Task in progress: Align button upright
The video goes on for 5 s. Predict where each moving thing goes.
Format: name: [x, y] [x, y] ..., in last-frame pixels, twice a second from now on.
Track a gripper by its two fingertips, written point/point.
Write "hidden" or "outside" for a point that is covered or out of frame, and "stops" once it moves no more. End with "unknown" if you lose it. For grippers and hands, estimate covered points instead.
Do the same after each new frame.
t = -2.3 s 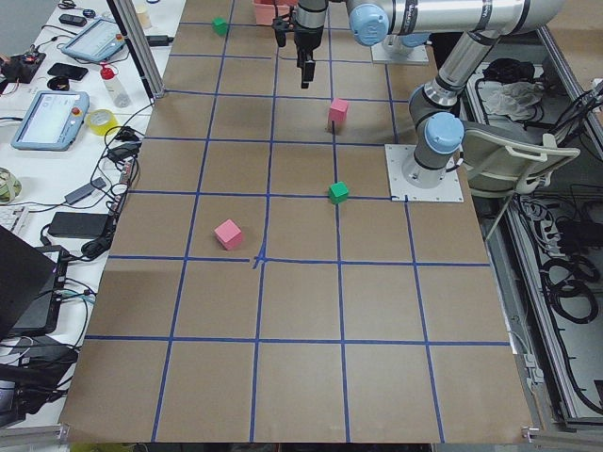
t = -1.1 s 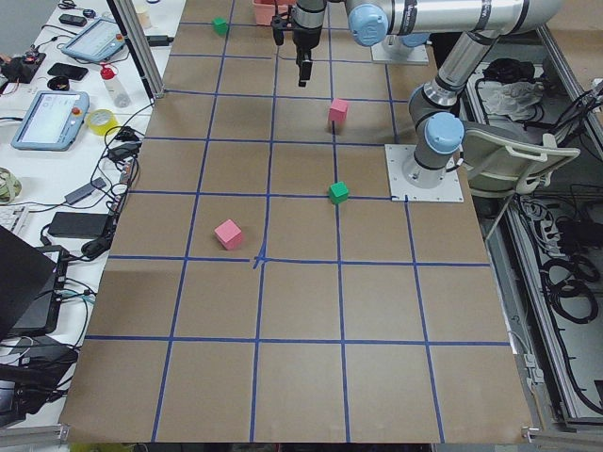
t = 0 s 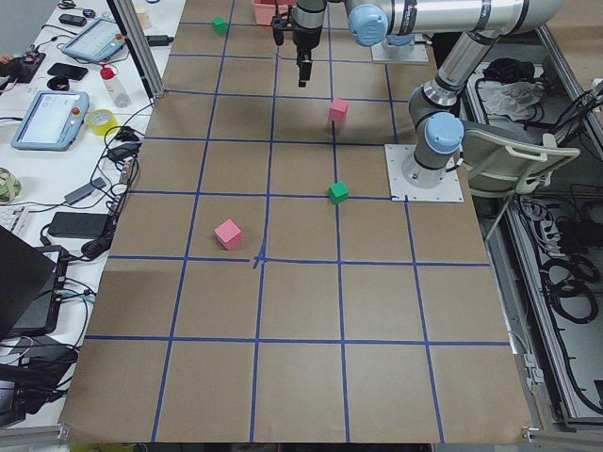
robot's right gripper: outside outside outside [285, 1]/outside [288, 9]/outside [289, 14]/[292, 3] [291, 16]/[294, 7] [291, 12]/[293, 8] [288, 1]/outside outside outside

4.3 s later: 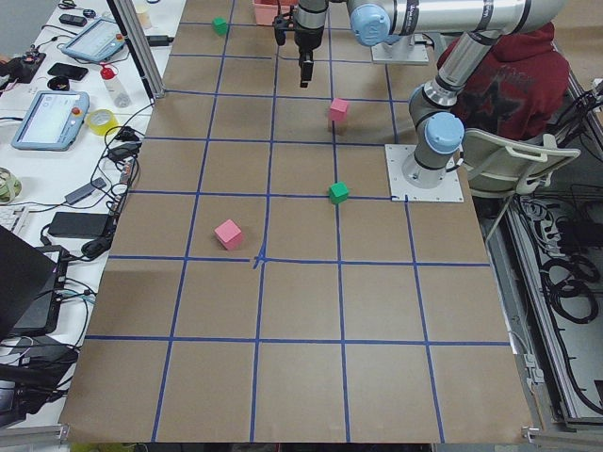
black push button with yellow cap: hidden hidden [261, 17] [262, 30] [264, 55] [262, 71] [260, 85] [260, 88] [261, 90] [261, 93] [261, 96]
robot's right gripper: outside outside [265, 9]/[266, 4] [266, 37]/[267, 32] [268, 60]/[270, 55] [266, 81]/[269, 78] [262, 91]/[265, 89] [261, 92]/[263, 90] [263, 94]/[264, 92] [264, 97]/[266, 95] [265, 100]/[267, 97]

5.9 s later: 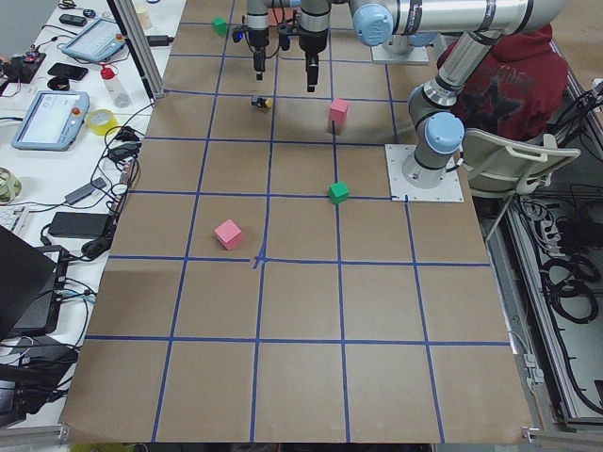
robot's left gripper: [311, 93]/[309, 73] [309, 95]/[307, 76] [295, 101]/[294, 81] [284, 99]/[283, 79] [280, 103]/[278, 82] [287, 104]/[282, 85] [282, 103]/[278, 85] [273, 108]/[271, 91] [269, 110]/[271, 95] [268, 110]/[270, 98] [267, 108]/[269, 102]
robot's right gripper: [261, 81]/[264, 73] [265, 37]/[269, 24] [272, 2]/outside outside outside outside outside outside outside [293, 1]/outside [287, 6]/outside

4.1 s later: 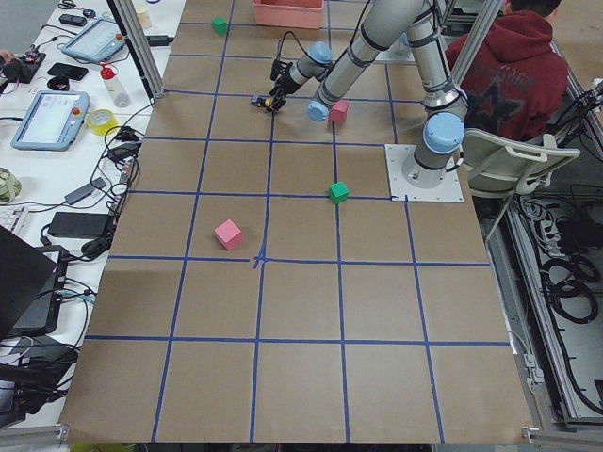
black push button with yellow cap: [261, 102] [261, 102] [259, 98] [255, 93] [254, 87] [272, 79] [272, 82] [271, 84] [270, 87] stops
robot's left gripper: [269, 111]/[271, 96] [268, 109]/[269, 99] [267, 108]/[268, 101] [264, 102]/[265, 95] [261, 91]/[261, 84] [281, 80]/[278, 73] [279, 81]/[273, 75] [277, 81]/[271, 76] [279, 85]/[273, 80] stops
robot's right gripper: outside [291, 2]/outside [287, 7]/outside [285, 13]/outside [285, 10]/outside outside outside outside outside stops

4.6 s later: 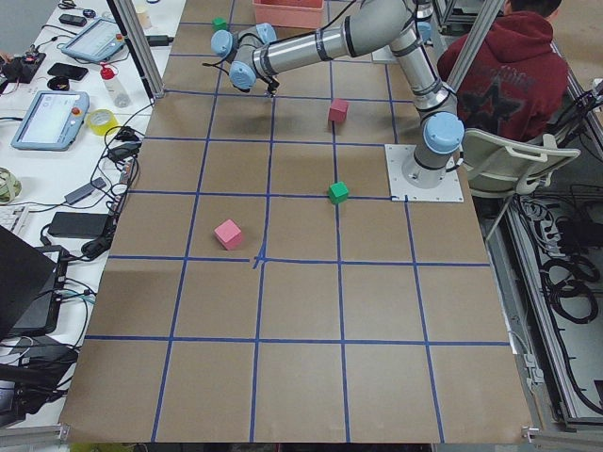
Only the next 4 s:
robot's left gripper: [279, 86]/[273, 81] [278, 87]/[272, 81] [277, 86]/[272, 81] [279, 88]/[267, 77] [274, 87]/[261, 73] [278, 71]/[271, 52] [284, 64]/[286, 44] [275, 75]/[275, 54] [276, 83]/[276, 63]

